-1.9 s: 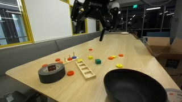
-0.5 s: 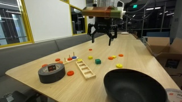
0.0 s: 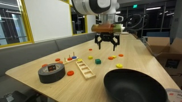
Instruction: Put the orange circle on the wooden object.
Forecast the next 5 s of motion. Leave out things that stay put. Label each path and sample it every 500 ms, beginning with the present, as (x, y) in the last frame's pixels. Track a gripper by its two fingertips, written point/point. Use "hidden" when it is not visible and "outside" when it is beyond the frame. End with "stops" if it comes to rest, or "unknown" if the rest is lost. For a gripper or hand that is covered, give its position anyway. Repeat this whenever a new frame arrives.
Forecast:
gripper: (113, 51)/(100, 50) (118, 55)/(106, 54) (122, 57)/(110, 56) (122, 55)/(110, 54) (118, 58)/(106, 56) (114, 58)/(103, 56) (114, 59)/(103, 58) (115, 59)/(104, 57) (116, 59)/(105, 57) (115, 59)/(107, 58) (113, 59)/(109, 58)

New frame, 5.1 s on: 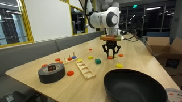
orange ring: (110, 58) (106, 52) (91, 50) (74, 52) (61, 54) (57, 56) (56, 58) (56, 60) (56, 61) (57, 60) (58, 60)
gripper: (113, 58)/(108, 58) (109, 53)/(104, 52) (94, 51)/(89, 50) (77, 52)/(71, 52) (64, 54)/(58, 54) (60, 56)/(54, 56) (60, 59)/(54, 59) (59, 61)/(53, 60) (59, 61)/(53, 61) (60, 60)/(55, 60) (61, 60)/(56, 60)

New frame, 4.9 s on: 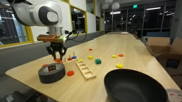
gripper: (61, 60)/(56, 60) (62, 60)/(57, 60) (63, 60)/(57, 60) (63, 60)/(58, 60) (64, 60)/(58, 60) (64, 60)/(58, 60) (63, 60)/(58, 60) (62, 62)/(56, 62) (62, 62)/(56, 63) (67, 59)/(55, 60) (80, 41)/(67, 42)

